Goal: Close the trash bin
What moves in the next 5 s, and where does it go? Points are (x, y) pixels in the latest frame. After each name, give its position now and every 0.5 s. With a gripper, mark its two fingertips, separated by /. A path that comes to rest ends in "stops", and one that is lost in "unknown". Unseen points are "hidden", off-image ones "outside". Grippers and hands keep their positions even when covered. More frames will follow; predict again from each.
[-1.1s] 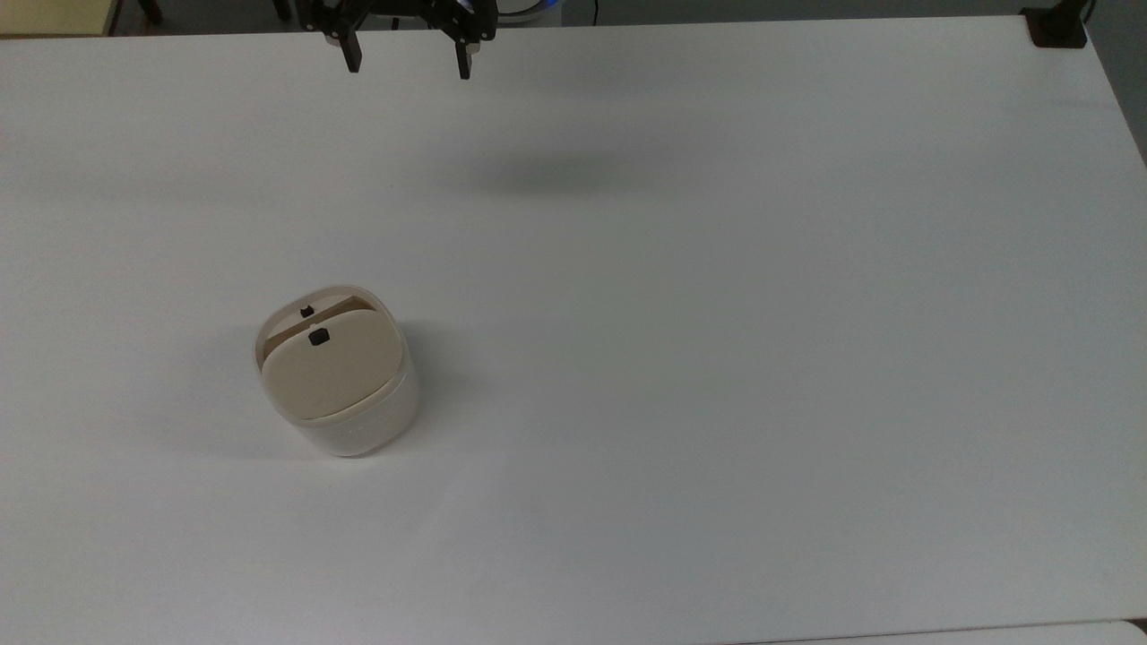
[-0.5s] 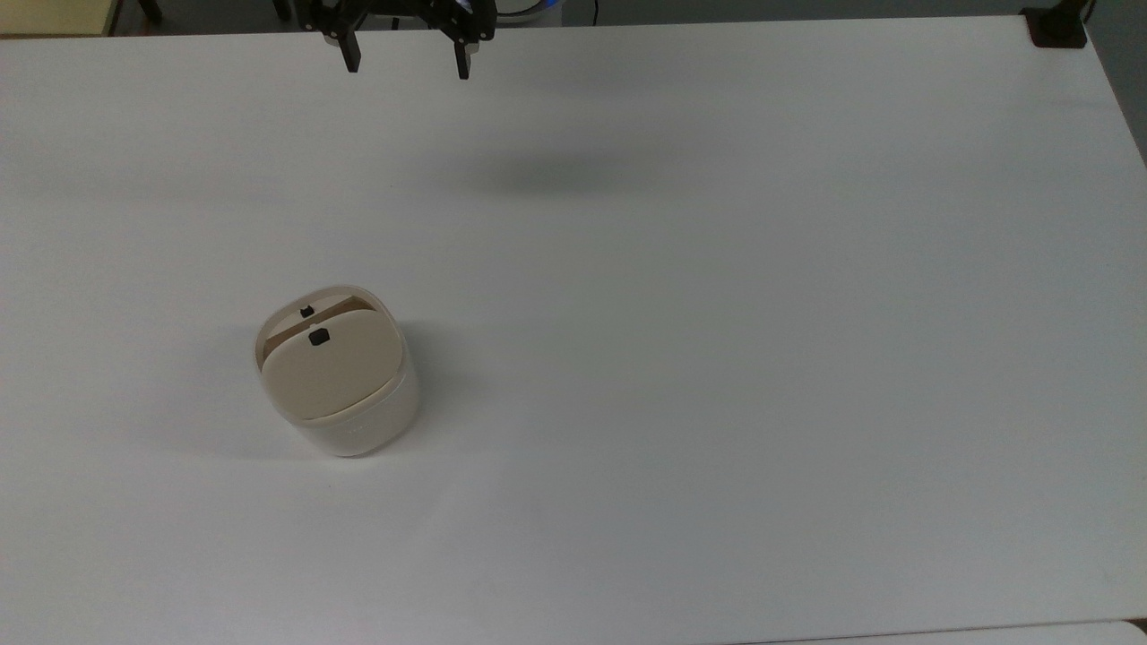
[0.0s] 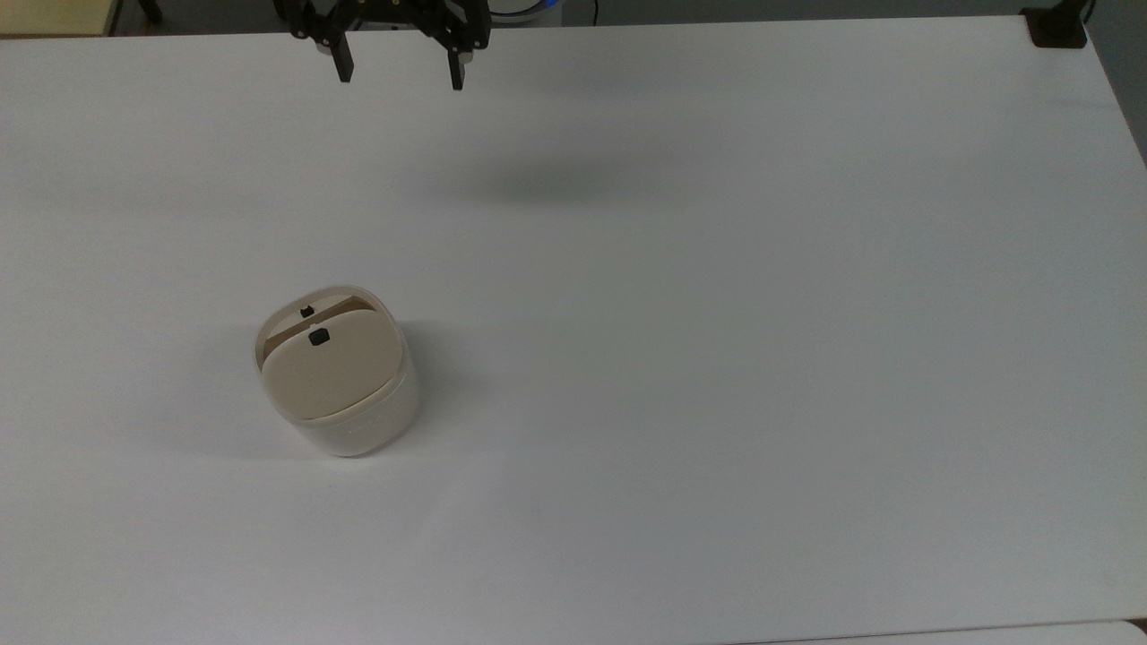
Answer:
gripper: (354, 78)/(455, 84) (355, 159)/(414, 182) (359, 280)/(359, 281) (344, 338)/(345, 338) (295, 351)/(295, 351) (284, 354)/(284, 355) (283, 352)/(283, 352) (293, 324)/(293, 324) (313, 324)/(313, 325) (302, 309)/(302, 310) (342, 162)/(352, 169)

